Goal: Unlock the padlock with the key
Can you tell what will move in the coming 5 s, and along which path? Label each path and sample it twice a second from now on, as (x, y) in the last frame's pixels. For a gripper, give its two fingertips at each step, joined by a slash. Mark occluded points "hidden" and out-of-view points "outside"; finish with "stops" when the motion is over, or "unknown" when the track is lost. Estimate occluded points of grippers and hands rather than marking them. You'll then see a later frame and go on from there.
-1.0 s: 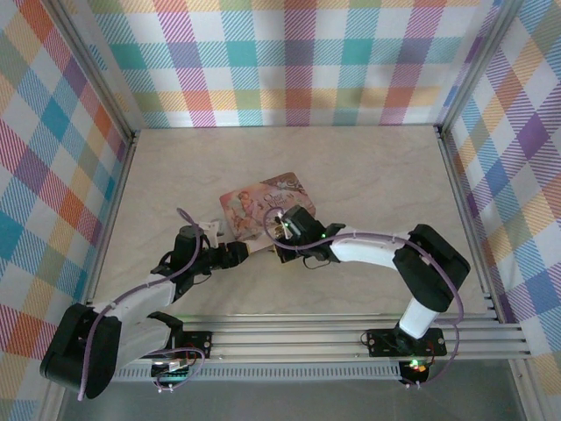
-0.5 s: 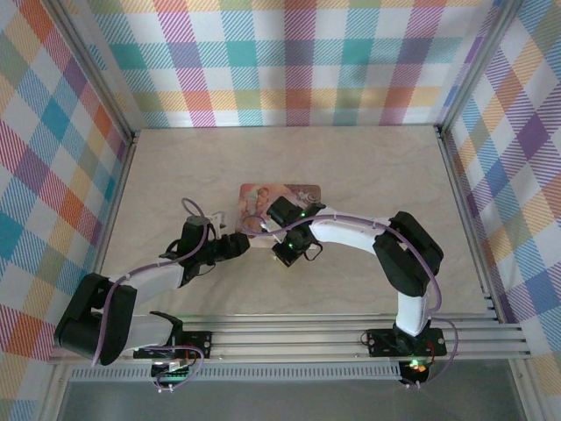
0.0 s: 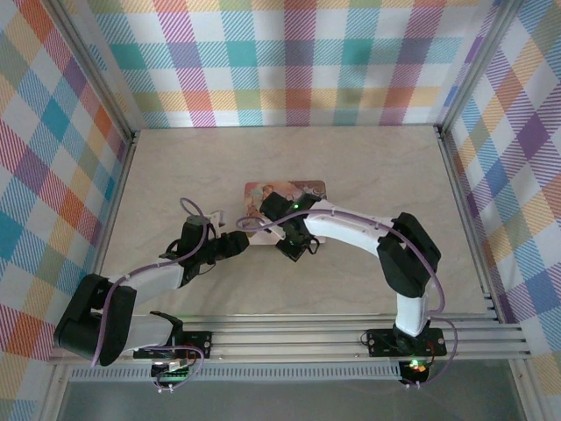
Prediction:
robot's left gripper: (237, 241)/(247, 238) (237, 240)/(247, 237) (238, 240)/(248, 236) (220, 237)/(238, 231) (178, 251)/(204, 236) (151, 264)/(178, 244) (149, 266)/(177, 246) (152, 265)/(181, 246) (178, 241)/(208, 232) (194, 215)/(225, 215) (192, 205)/(224, 206)
robot's right gripper: (294, 250)/(295, 249) (296, 249)/(296, 248) (292, 240)/(292, 239) (283, 242)/(283, 241) (256, 250)/(257, 249) (205, 238)/(206, 237) (194, 232)/(195, 231) (192, 231)/(201, 224) (213, 194)/(228, 181) (315, 209)/(347, 201) (372, 227)/(404, 227)

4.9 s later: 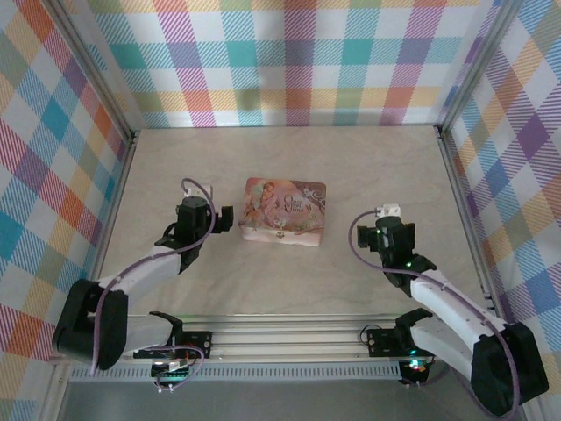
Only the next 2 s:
robot's left gripper: (194, 206)/(225, 207) (182, 211)/(212, 211) (179, 205)/(209, 203) (178, 211)/(207, 209) (178, 211)/(208, 209)
robot's right gripper: (367, 226)/(400, 224) (370, 213)/(401, 211) (370, 206)/(400, 205) (376, 200)/(405, 202) (376, 200)/(405, 202)

